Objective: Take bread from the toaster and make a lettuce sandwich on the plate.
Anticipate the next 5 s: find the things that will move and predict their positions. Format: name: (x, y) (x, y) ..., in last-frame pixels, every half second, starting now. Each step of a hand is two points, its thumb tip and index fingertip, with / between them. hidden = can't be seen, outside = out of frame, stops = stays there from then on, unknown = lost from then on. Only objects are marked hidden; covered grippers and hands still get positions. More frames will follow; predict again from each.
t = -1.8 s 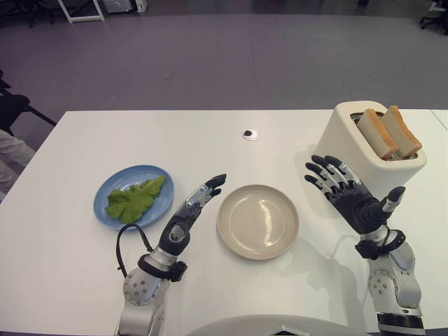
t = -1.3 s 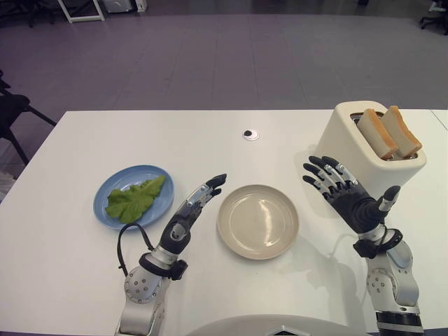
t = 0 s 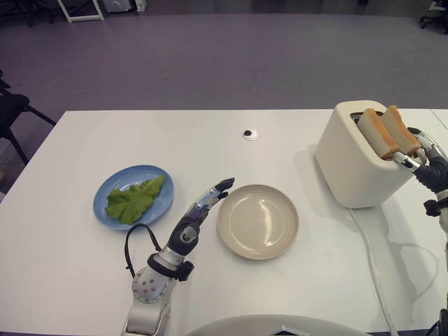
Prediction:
slice of bread: (400, 133) (398, 132) (417, 84) (322, 156) (249, 216) (257, 220) stops
green lettuce leaf: (134, 200) (134, 200) (134, 200) (134, 200) (134, 200) (134, 200) (135, 198) (143, 188) (151, 178) (252, 200) (273, 199)
left robot hand: (188, 235)/(234, 179) (189, 237)/(234, 181) (189, 236)/(234, 180) (188, 234)/(233, 178) (184, 231)/(229, 174) (168, 220)/(186, 172) (151, 207)/(131, 176) (141, 196)/(131, 171) (132, 186)/(130, 167) (235, 197)/(238, 184) (256, 196)/(264, 181)
right robot hand: (395, 155)/(413, 136) (400, 147)/(411, 132) outside outside (264, 241)/(246, 215) (271, 256)/(247, 211) (275, 250)/(250, 204) (277, 247)/(252, 201) (279, 244)/(255, 198) (323, 189)/(306, 146) (327, 181)/(310, 141)

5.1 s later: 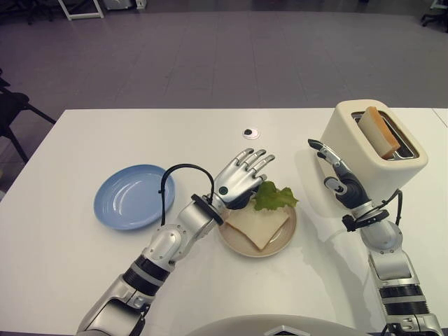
slice of bread: (377, 134) (377, 134) (377, 134) (377, 134) (377, 134) (377, 134) (378, 134) (371, 115) (323, 135) (267, 213) (265, 222)
green lettuce leaf: (273, 197) (270, 209) (268, 222) (265, 233) (261, 232) stops
beige plate: (256, 220) (256, 222) (257, 224) (257, 228) stops
left robot hand: (256, 194)/(265, 178) (257, 218)/(266, 192) (259, 243)/(267, 206) (258, 264)/(266, 217) (247, 243)/(245, 192) (235, 229)/(230, 176) (227, 225)/(224, 174) (226, 222)/(221, 171) (224, 220)/(219, 167) (230, 226)/(226, 170) (261, 271)/(267, 212)
right robot hand: (326, 181)/(309, 142) (323, 182)/(305, 143) (320, 183)/(301, 143) (316, 183)/(298, 144) (347, 164)/(343, 110) (368, 150)/(379, 107) (377, 145)/(391, 131) (388, 115)/(398, 99) (349, 118)/(355, 101) (275, 193)/(276, 181) (269, 203)/(270, 190)

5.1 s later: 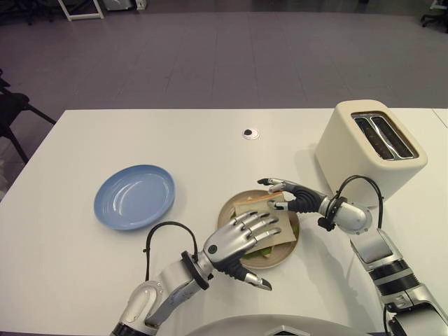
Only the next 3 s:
slice of bread: (258, 228) (258, 228) (256, 228) (256, 228) (251, 213) (251, 183) (251, 183)
slice of bread: (265, 222) (265, 225) (262, 223) (261, 223) (256, 207) (254, 176) (254, 176)
green lettuce leaf: (259, 233) (259, 233) (255, 233) (254, 233) (249, 217) (248, 186) (248, 186)
beige plate: (258, 229) (258, 229) (256, 228) (256, 228) (250, 212) (250, 182) (250, 182)
left robot hand: (271, 288)/(281, 230) (270, 288)/(279, 237) (267, 264)/(274, 187) (225, 309)/(236, 284) (228, 272)/(236, 257) (226, 238)/(236, 215) (217, 250)/(244, 194)
right robot hand: (268, 204)/(270, 190) (288, 173)/(272, 155) (337, 218)/(287, 174) (317, 291)/(296, 270) (286, 263)/(275, 247) (294, 215)/(283, 199) (320, 192)/(293, 167)

